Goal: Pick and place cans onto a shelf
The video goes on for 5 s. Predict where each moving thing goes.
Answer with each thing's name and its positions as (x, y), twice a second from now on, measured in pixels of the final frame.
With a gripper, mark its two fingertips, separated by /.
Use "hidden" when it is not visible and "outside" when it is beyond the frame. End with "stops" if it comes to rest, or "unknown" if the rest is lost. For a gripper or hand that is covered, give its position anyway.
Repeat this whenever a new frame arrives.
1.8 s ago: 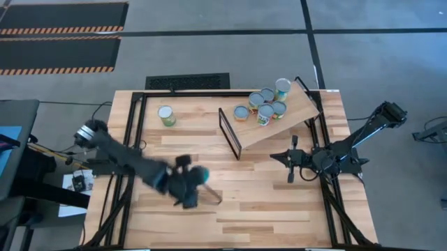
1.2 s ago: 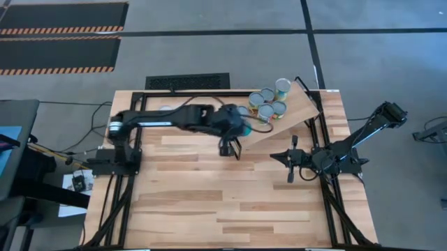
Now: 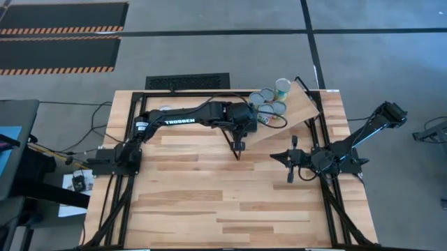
robot's left gripper: (247, 130)/(247, 130) (248, 128)/(248, 131) (253, 122)/(253, 124) (251, 125)/(251, 125) (250, 124)/(250, 124) (251, 124)/(251, 124) (239, 130)/(239, 130) (195, 127)/(195, 127) (167, 116)/(169, 119) (167, 112)/(171, 116) (169, 113)/(169, 114)

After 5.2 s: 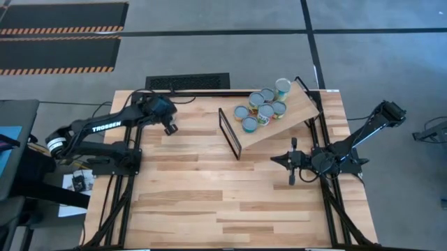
tall green can: hidden (186, 136) (208, 162) (232, 172) (256, 181) (257, 181) (257, 181) (257, 182) (251, 181) (246, 180) (240, 179)
robot's left gripper: (172, 115)/(172, 115) (184, 134)/(184, 134) (206, 165)/(206, 165) (239, 184)/(239, 184) (258, 181)/(258, 181) (259, 180)/(259, 180) (259, 180)/(259, 181) (258, 182)/(257, 184) (237, 193)/(237, 193) (218, 183)/(218, 183) (218, 177)/(218, 177)
robot's right gripper: (271, 159)/(271, 159) (270, 160)/(271, 160) (271, 162)/(271, 162) (273, 168)/(273, 167) (274, 169)/(274, 169) (274, 169)/(274, 169) (274, 169)/(274, 169) (274, 170)/(274, 169) (272, 171)/(272, 169) (264, 170)/(264, 164) (255, 167)/(255, 162)

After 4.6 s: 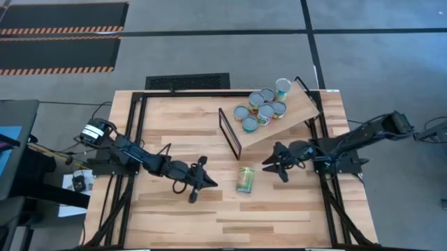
tall green can: (245, 180) (239, 179) (232, 178) (240, 181) (248, 188) (252, 190) (254, 189) (256, 188) (261, 188) (258, 186) (244, 180)
robot's left gripper: (218, 186)/(218, 186) (217, 172)/(217, 172) (225, 168)/(225, 168) (230, 166)/(230, 166) (230, 170)/(230, 170) (229, 177)/(229, 177) (225, 173)/(225, 173) (218, 169)/(218, 169) stops
robot's right gripper: (262, 170)/(262, 164) (254, 166)/(255, 163) (247, 171)/(248, 168) (246, 173)/(246, 167) (251, 178)/(251, 174) (254, 181)/(254, 179) (252, 183)/(255, 176) (245, 185)/(257, 175) (250, 188)/(261, 177) (246, 187)/(252, 175) (231, 180)/(236, 167)

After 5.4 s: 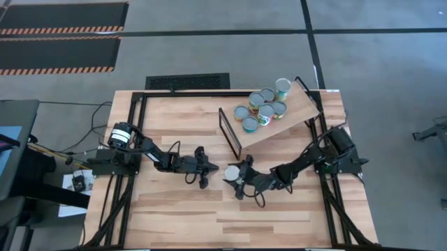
tall green can: (233, 176) (235, 180) (235, 180) (235, 180) (235, 180) (235, 180) (236, 179) (243, 176) (270, 153) hidden (305, 121)
robot's right gripper: (224, 180)/(228, 167) (224, 185)/(229, 169) (224, 184)/(229, 167) (232, 183)/(235, 166) (235, 186)/(235, 184) (240, 190)/(238, 183) (241, 187)/(239, 182) (241, 182)/(241, 181) (266, 164)/(266, 164) (291, 130)/(292, 130) (299, 107)/(300, 107)

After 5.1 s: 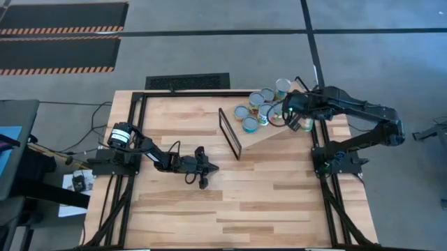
tall green can: (305, 121) (302, 118) (300, 115) (299, 115) (298, 115) (295, 111) (291, 112) (301, 127) (275, 137) hidden hidden
robot's right gripper: (299, 106)/(299, 106) (299, 103)/(299, 103) (297, 100)/(297, 100) (299, 108)/(300, 108) (305, 111)/(308, 110) (307, 108)/(319, 104) (295, 98)/(300, 97) (292, 109)/(294, 108) (291, 130)/(292, 130) (269, 156)/(269, 156) (259, 148)/(264, 145)

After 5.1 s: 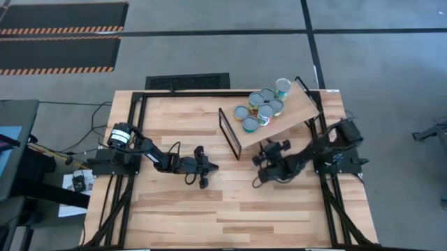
robot's left gripper: (219, 167)/(219, 167) (218, 167)/(218, 167) (220, 156)/(220, 156) (221, 132)/(225, 137) (224, 129)/(228, 136) (222, 133)/(224, 137) (226, 139)/(226, 140) (226, 141)/(226, 141) (225, 140)/(225, 140) (226, 133)/(230, 139) (229, 126)/(236, 131)
robot's right gripper: (258, 143)/(265, 139) (252, 142)/(256, 140) (256, 148)/(256, 148) (249, 148)/(250, 148) (249, 149)/(249, 148) (247, 147)/(247, 147) (250, 151)/(250, 151) (246, 138)/(246, 137) (243, 136)/(244, 135) (248, 147)/(248, 147) (247, 148)/(247, 148)

